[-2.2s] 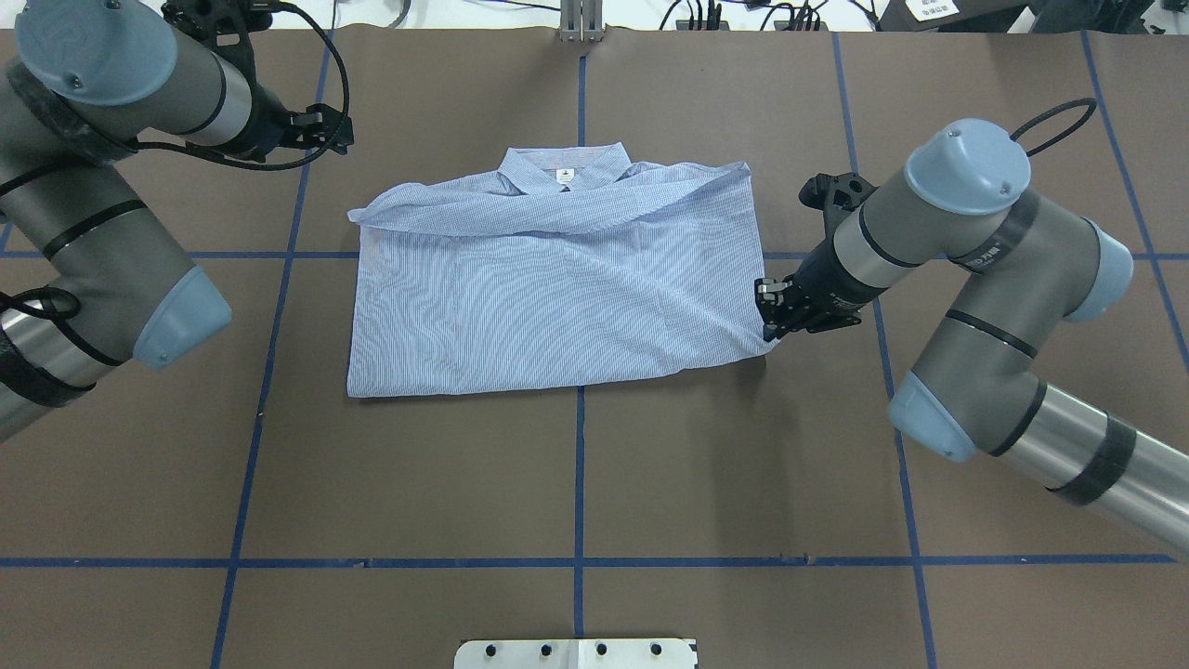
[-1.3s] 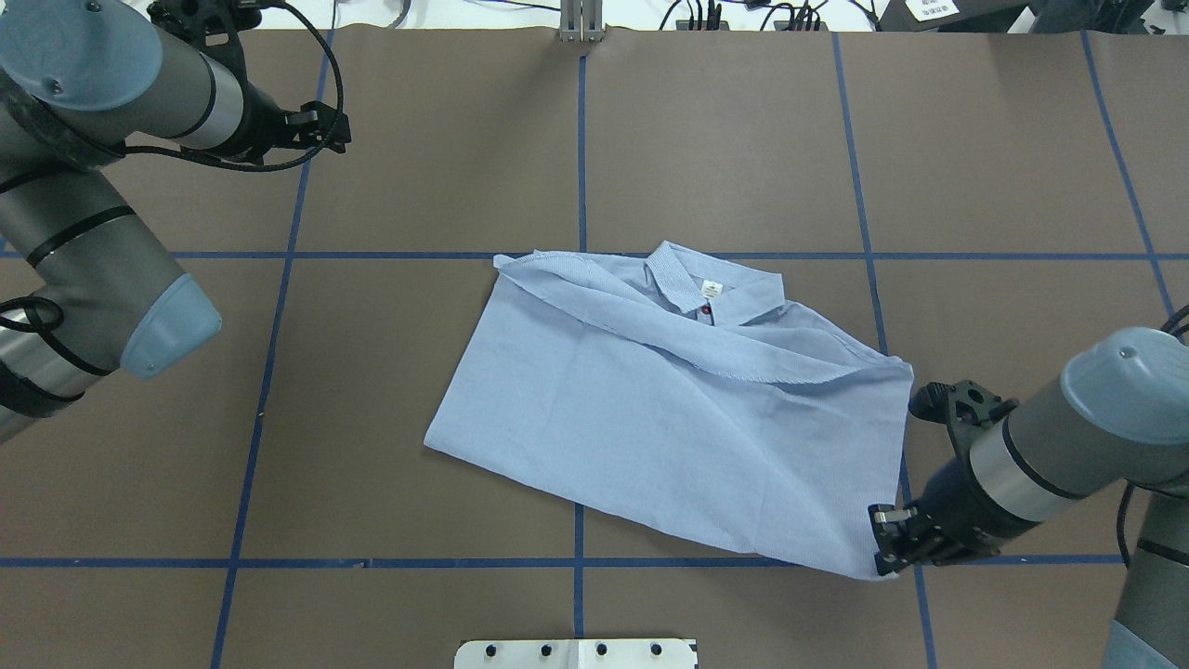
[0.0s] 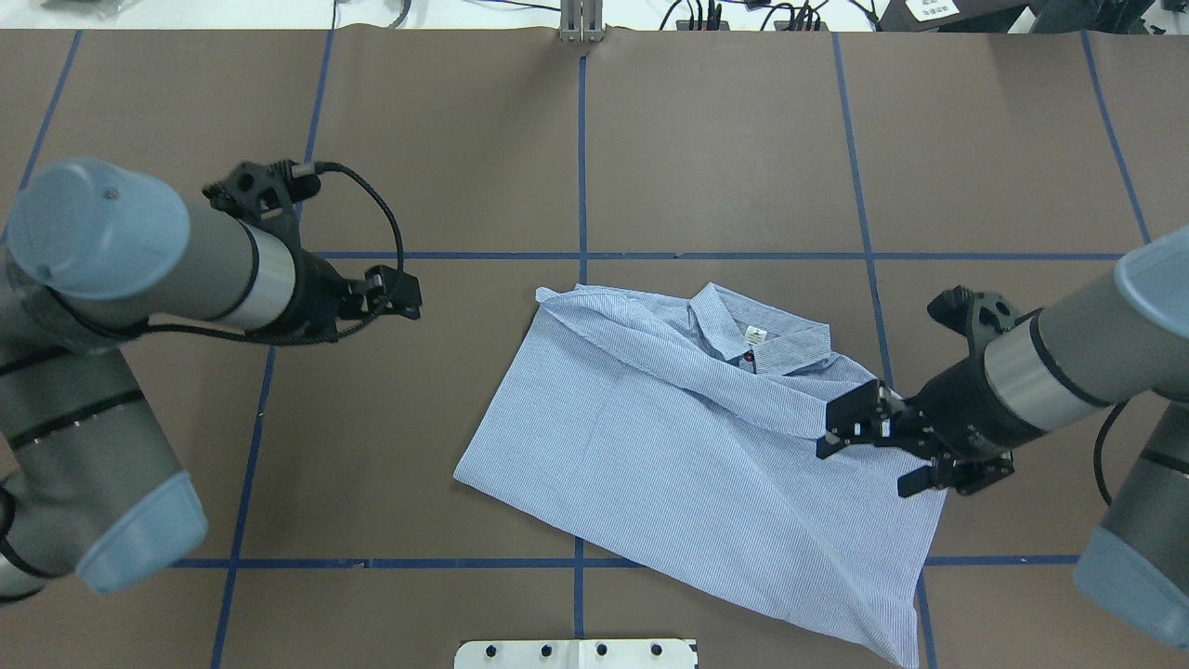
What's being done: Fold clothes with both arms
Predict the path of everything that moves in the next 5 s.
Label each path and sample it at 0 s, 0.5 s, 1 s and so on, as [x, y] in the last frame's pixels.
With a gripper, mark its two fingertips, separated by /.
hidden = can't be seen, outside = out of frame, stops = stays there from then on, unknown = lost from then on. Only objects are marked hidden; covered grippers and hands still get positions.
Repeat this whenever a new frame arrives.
light blue striped shirt: [721, 461] [721, 461] [721, 461] [721, 461] [721, 461] [722, 458] [696, 434] [650, 389] [631, 356] [627, 338] [626, 333]
robot's left gripper: [337, 326]/[411, 307] [431, 485]/[501, 456] [451, 495]/[516, 466] [449, 492]/[505, 466] [453, 485]/[497, 463] [473, 459]/[476, 457] [457, 370]/[458, 369] [462, 236]/[463, 235] [507, 149]/[508, 149] [525, 126]/[527, 125] [510, 128]/[532, 115]
robot's right gripper: [821, 460]/[896, 494] [821, 342]/[892, 378] [813, 324]/[882, 359] [811, 321]/[881, 357] [814, 317]/[883, 353] [818, 312]/[887, 349] [821, 308]/[890, 345] [822, 306]/[890, 343] [822, 304]/[890, 341] [820, 300]/[889, 337] [788, 277]/[856, 312]

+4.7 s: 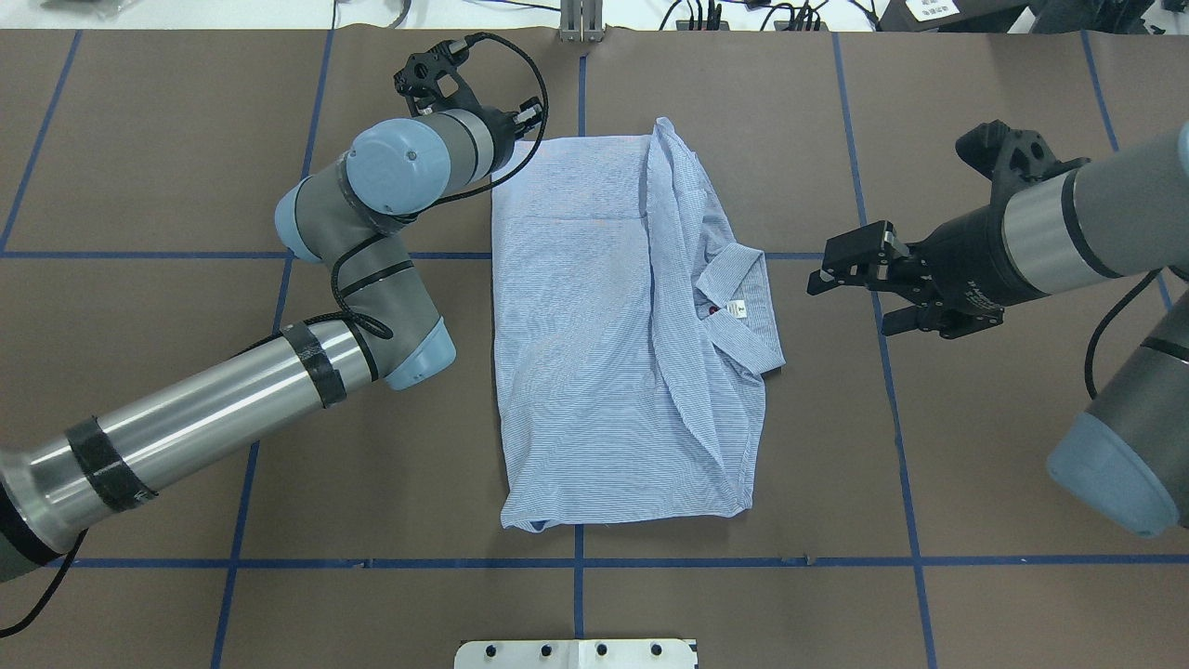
robot's left gripper: [521, 126]/[529, 121] [476, 150]/[524, 123] [414, 187]/[472, 158] [391, 195]/[452, 169] [393, 196]/[453, 169] [399, 197]/[459, 170] [403, 197]/[463, 169] [407, 194]/[467, 167] stops
robot's right gripper: [811, 288]/[879, 325] [761, 281]/[830, 308] [702, 288]/[775, 297] [635, 306]/[705, 300] [645, 343]/[710, 331] [663, 353]/[728, 338] [724, 343]/[790, 323] [781, 339]/[848, 318] [762, 320]/[831, 297] [701, 301]/[764, 279] [685, 282]/[745, 260]

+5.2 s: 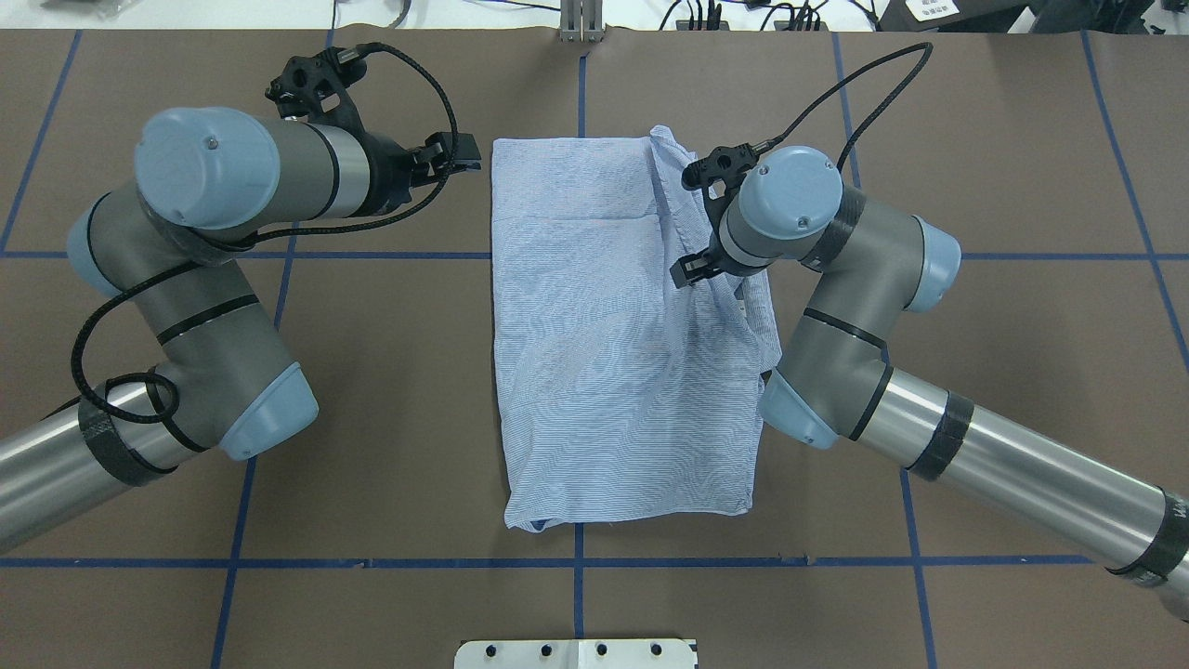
robot's left gripper: [410, 190]/[473, 162] [413, 188]/[476, 160] [417, 188]/[481, 160] [419, 188]/[483, 160] [447, 272]/[515, 247] [473, 409]/[542, 379] [490, 503]/[557, 470] [491, 530]/[554, 500] [503, 529]/[550, 506] [513, 524]/[543, 510] [510, 523]/[541, 509]
robot's right gripper: [692, 277]/[751, 255] [708, 262]/[766, 238] [740, 237]/[798, 211] [765, 222]/[822, 194] [760, 237]/[819, 215] [792, 283]/[859, 279] [798, 303]/[865, 304] stops

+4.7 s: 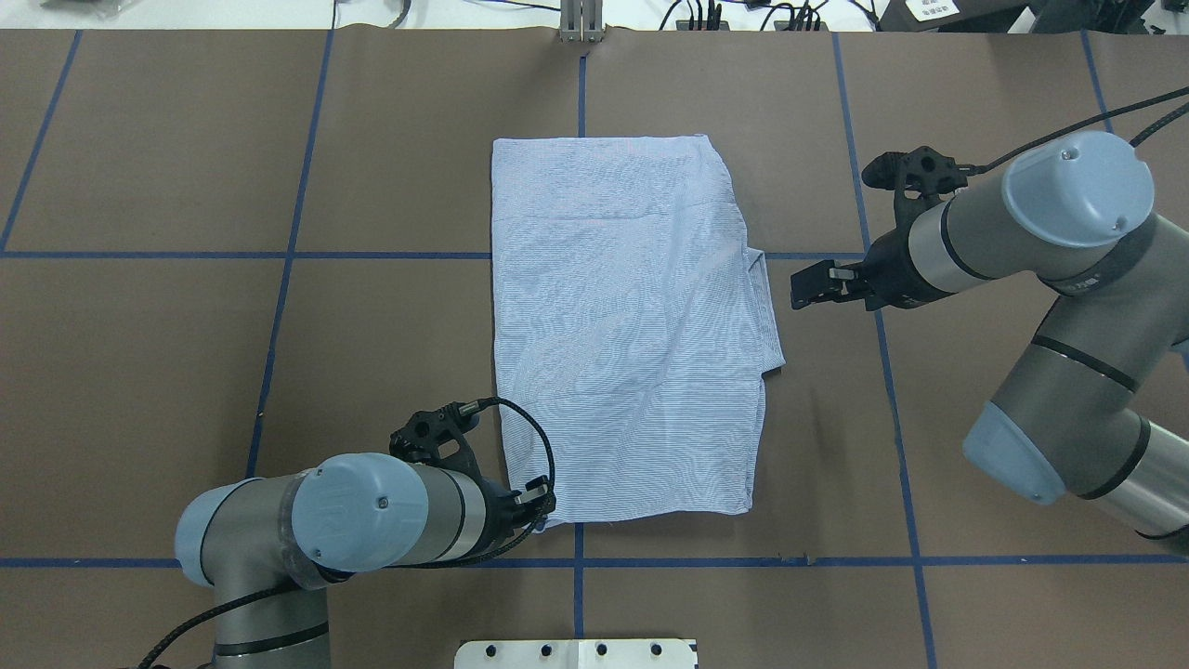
robot's right gripper: [796, 301]/[863, 302] [795, 301]/[863, 302] [796, 302]/[864, 303] [788, 311]/[856, 315] [732, 376]/[801, 396] [694, 457]/[762, 492] [667, 498]/[737, 535] [668, 485]/[735, 521] [676, 472]/[741, 509] [681, 487]/[745, 525] [682, 493]/[746, 531]

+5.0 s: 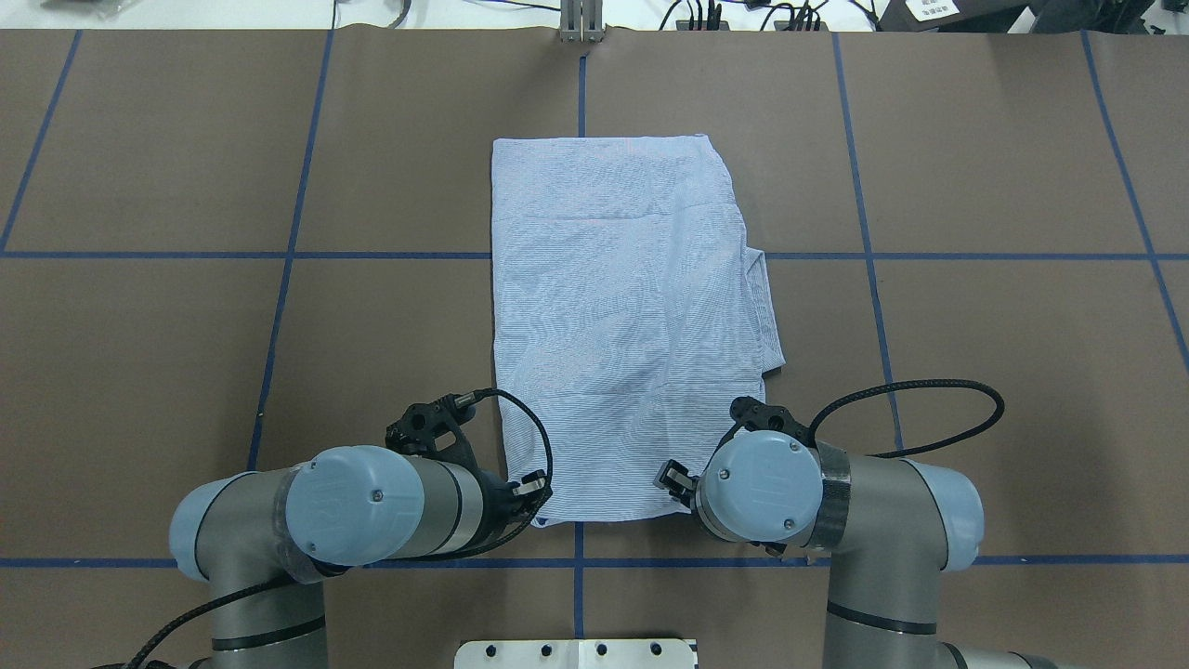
light blue striped shirt: [628, 329] [628, 329] [628, 329] [628, 329] [630, 333] [632, 337] [633, 341] [633, 345] [627, 367] [622, 411] [617, 445]
robot's left gripper: [525, 508]/[526, 508] [526, 508]/[526, 508] [525, 509]/[526, 509] [525, 509]/[526, 508] [525, 510]/[526, 509] [524, 511]/[525, 510] [524, 510]/[525, 509] [525, 508]/[526, 507] [504, 548]/[505, 547] [494, 599]/[495, 598] [486, 633]/[487, 633]
robot's right gripper: [682, 493]/[746, 531] [686, 494]/[746, 529] [691, 497]/[744, 528] [692, 501]/[749, 534] [694, 506]/[746, 536] [699, 509]/[739, 533] [713, 519]/[715, 520] [706, 519]/[708, 520] [710, 533]/[712, 534] [719, 567]/[721, 568] [715, 597]/[717, 599]

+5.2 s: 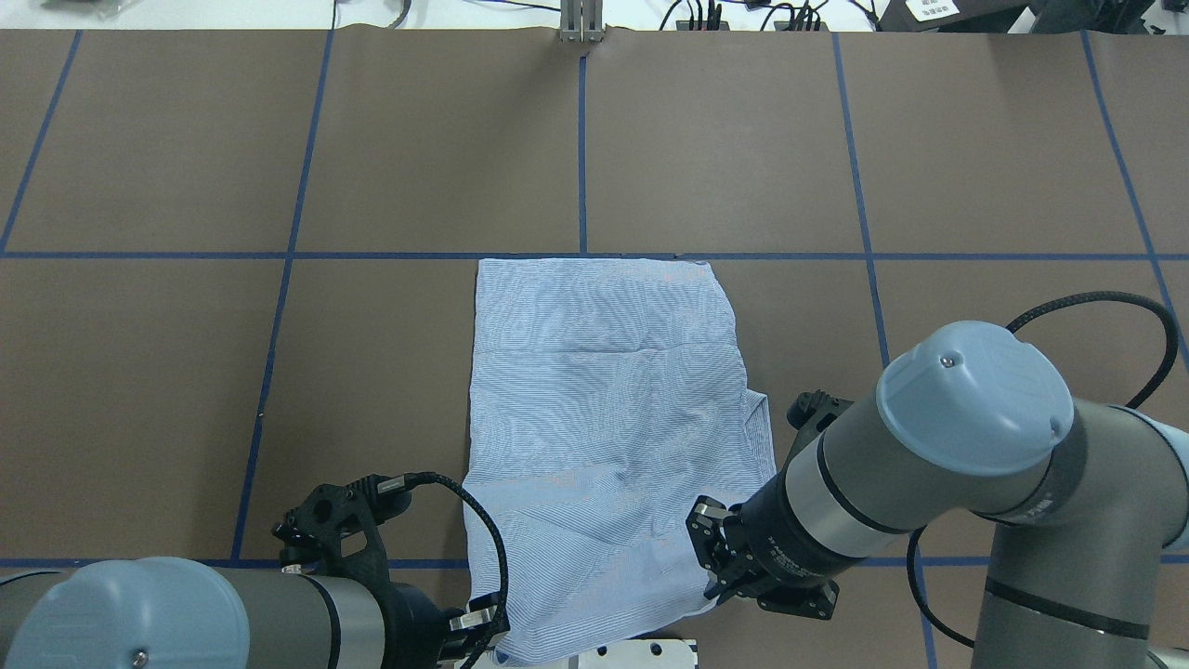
light blue striped shirt: [615, 455] [617, 414] [620, 385] [622, 376] [620, 372] [613, 352] [607, 333] stops
robot's left gripper: [486, 634]/[487, 633] [483, 569]/[484, 569] [482, 434]/[483, 434] [498, 371]/[499, 370] [494, 323]/[495, 322] [505, 286]/[506, 286] [496, 258]/[497, 257] [486, 247]/[511, 233] [424, 246]/[485, 211] [311, 236]/[382, 215] [129, 190]/[208, 190]
robot's right gripper: [713, 591]/[715, 593] [707, 484]/[709, 485] [707, 352]/[709, 353] [676, 304]/[678, 305] [658, 283]/[659, 284] [657, 275]/[659, 276] [655, 256]/[658, 258] [627, 225]/[667, 250] [621, 212]/[684, 248] [751, 184]/[821, 206] [920, 169]/[994, 174]

